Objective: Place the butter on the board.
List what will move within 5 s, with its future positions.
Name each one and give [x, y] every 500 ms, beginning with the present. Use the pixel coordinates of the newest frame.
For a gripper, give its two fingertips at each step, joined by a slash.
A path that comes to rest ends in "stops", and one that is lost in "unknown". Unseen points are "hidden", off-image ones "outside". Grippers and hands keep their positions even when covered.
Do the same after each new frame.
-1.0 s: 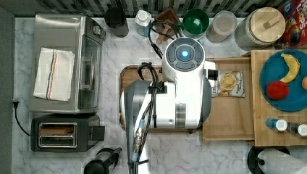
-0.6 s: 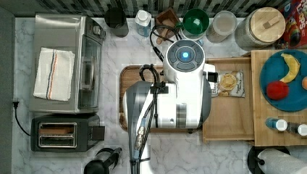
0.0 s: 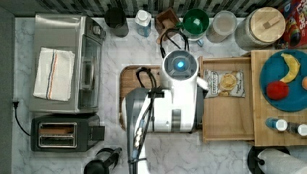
gripper: [172, 94]/[171, 90] [155, 109]/[154, 104] [145, 118]/[144, 114] [138, 116]/[138, 112] [137, 113]/[136, 109] [138, 115]/[138, 112] [141, 123]/[140, 112] [139, 129]/[137, 109] [138, 127]/[137, 108] [137, 126]/[136, 106] [137, 125]/[136, 105]

